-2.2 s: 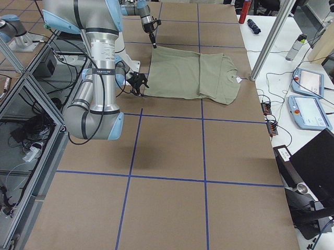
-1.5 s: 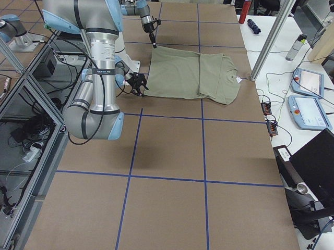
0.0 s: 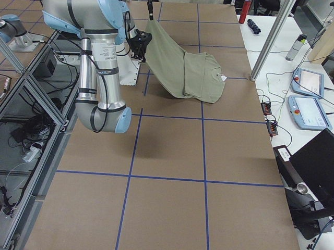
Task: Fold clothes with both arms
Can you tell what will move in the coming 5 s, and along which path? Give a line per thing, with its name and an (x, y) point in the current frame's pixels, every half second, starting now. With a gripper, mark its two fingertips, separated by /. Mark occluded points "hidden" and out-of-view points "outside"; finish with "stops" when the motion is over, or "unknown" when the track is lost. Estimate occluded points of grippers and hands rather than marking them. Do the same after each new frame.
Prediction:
olive green shirt: (182, 69) (189, 72) (194, 75) (197, 76) (200, 77) stops
robot's left gripper: (152, 22)/(152, 22) (173, 34)/(173, 34) (193, 35)/(193, 36) (204, 43)/(204, 43) (212, 50)/(212, 50) (214, 49)/(214, 50) (214, 49)/(213, 51) (207, 42)/(205, 47) (190, 46)/(190, 48) (181, 52)/(182, 53) (181, 53)/(181, 55)
robot's right gripper: (145, 62)/(145, 62) (162, 64)/(162, 64) (188, 72)/(188, 72) (207, 80)/(207, 80) (217, 87)/(217, 88) (219, 90)/(218, 91) (216, 91)/(215, 94) (214, 85)/(213, 94) stops

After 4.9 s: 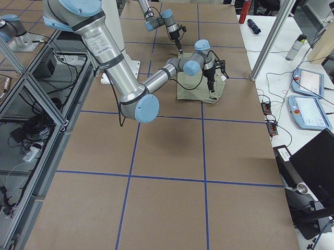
olive green shirt: (200, 77) (200, 77) (200, 77) (200, 77) (205, 71) (210, 64) (213, 59) stops
robot's left gripper: (181, 53)/(181, 55) (180, 53)/(181, 55) (180, 55)/(181, 56) (180, 55)/(180, 55) (188, 45)/(188, 45) (212, 38)/(212, 38) (227, 36)/(227, 36) (223, 31)/(221, 35) (217, 30)/(215, 34) stops
robot's right gripper: (213, 83)/(213, 92) (213, 83)/(213, 92) (213, 83)/(213, 92) (213, 83)/(213, 92) (213, 82)/(213, 92) (212, 82)/(211, 92) (209, 80)/(209, 89) (206, 74)/(203, 83) (202, 71)/(197, 78) (198, 74)/(194, 80) (198, 74)/(195, 79)

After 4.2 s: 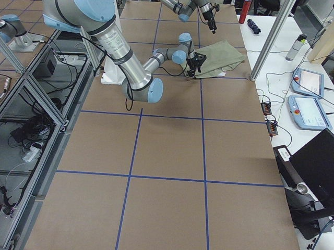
olive green shirt: (213, 59) (213, 59) (213, 59) (213, 59) (213, 59) (213, 59) (211, 60) (201, 65) (192, 70) (188, 72) (188, 72)
robot's right gripper: (200, 73)/(195, 79) (198, 74)/(194, 80) (198, 74)/(195, 79) (198, 74)/(195, 79) (198, 75)/(195, 79) (197, 77)/(197, 77) (190, 76)/(190, 77) (167, 77)/(167, 77) (159, 76)/(157, 79) (167, 73)/(165, 81) (176, 74)/(176, 81)

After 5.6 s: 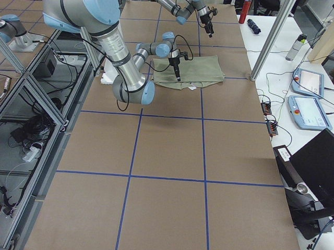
robot's right gripper: (179, 77)/(179, 81) (179, 79)/(180, 81) (180, 80)/(180, 80) (181, 85)/(181, 85) (179, 87)/(180, 89) (175, 76)/(176, 83) (165, 79)/(164, 85) (163, 82)/(162, 87) (163, 87)/(162, 92) (162, 82)/(162, 87) (161, 77)/(161, 82)

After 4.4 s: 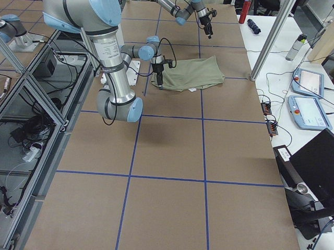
robot's right gripper: (162, 85)/(161, 90) (162, 77)/(162, 83) (159, 79)/(159, 83) (159, 82)/(159, 83) (160, 83)/(160, 84) (157, 88)/(157, 88) (157, 85)/(156, 89) (164, 77)/(164, 85) (187, 73)/(188, 80) (195, 80)/(196, 87) (194, 84)/(195, 90)

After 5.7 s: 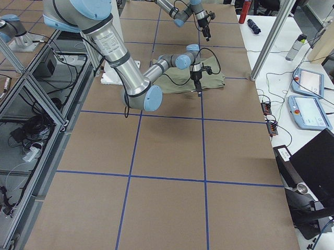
robot's left gripper: (210, 39)/(208, 42) (209, 39)/(208, 42) (198, 42)/(198, 43) (176, 48)/(177, 47) (162, 56)/(164, 56) (156, 60)/(160, 61) (154, 63)/(157, 63) stops
robot's right gripper: (197, 92)/(200, 97) (203, 93)/(205, 99) (198, 81)/(199, 91) (180, 75)/(177, 86) (168, 74)/(164, 86) (167, 74)/(163, 86) (167, 75)/(163, 86) (167, 76)/(163, 87) (165, 79)/(161, 87) (161, 78)/(156, 85) (160, 80)/(155, 88)

